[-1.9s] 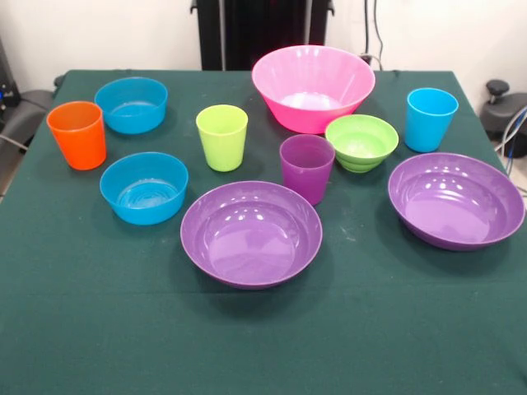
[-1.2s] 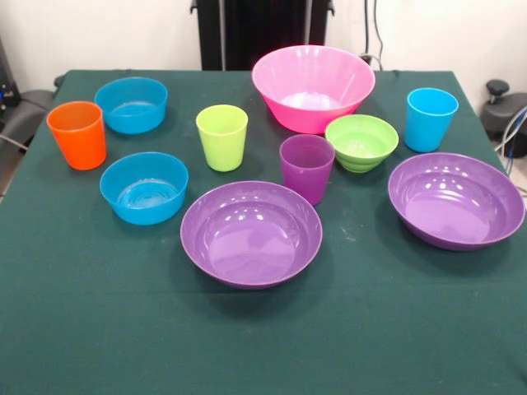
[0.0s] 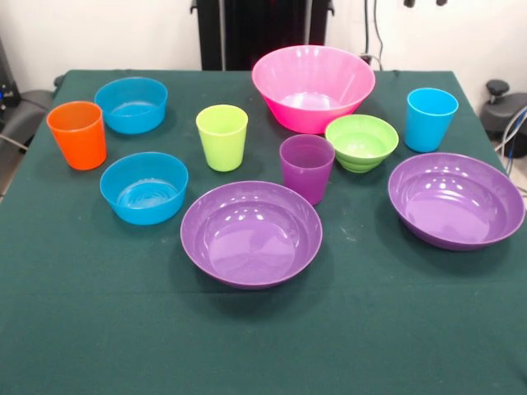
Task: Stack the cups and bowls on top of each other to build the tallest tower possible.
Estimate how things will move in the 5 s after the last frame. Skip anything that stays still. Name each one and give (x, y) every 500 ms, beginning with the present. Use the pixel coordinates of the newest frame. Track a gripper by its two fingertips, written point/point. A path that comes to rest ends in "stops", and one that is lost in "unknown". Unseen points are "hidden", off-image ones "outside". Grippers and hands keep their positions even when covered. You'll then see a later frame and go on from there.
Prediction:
gripper: (441, 3)/(417, 5) (434, 14)/(410, 15) (418, 17)/(397, 17) (397, 17)/(377, 17) (395, 21)/(375, 22) (402, 27)/(382, 28) (410, 33)/(390, 33) (397, 39)/(374, 40) (391, 46)/(366, 47) (414, 50)/(389, 52) (434, 50)/(407, 54)

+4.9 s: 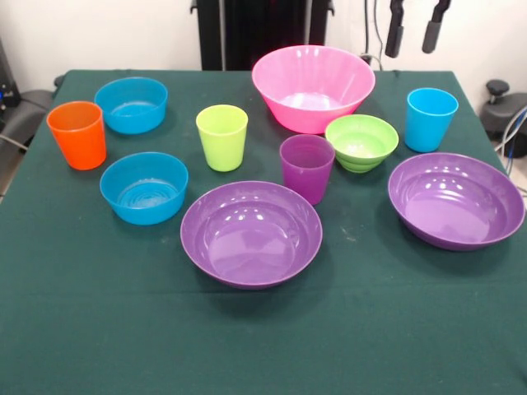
gripper: (430, 49)/(403, 52) (437, 58)/(409, 63) (440, 74)/(411, 82) (441, 77)/(411, 86) (431, 82)/(403, 91) (392, 94)/(367, 101) (373, 98)/(346, 105) (393, 97)/(368, 105) (405, 97)/(380, 105) (401, 94)/(376, 102) (398, 91)/(374, 100)

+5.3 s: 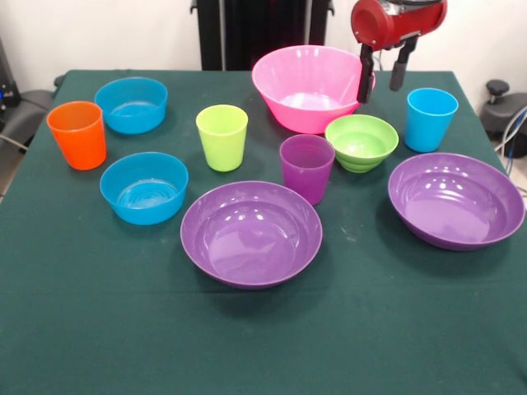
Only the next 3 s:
gripper: (396, 88)/(373, 97) (397, 86)/(376, 95) (397, 92)/(378, 103) (399, 100)/(383, 110) (406, 105)/(391, 115) (398, 110)/(385, 119) (394, 110)/(382, 120)

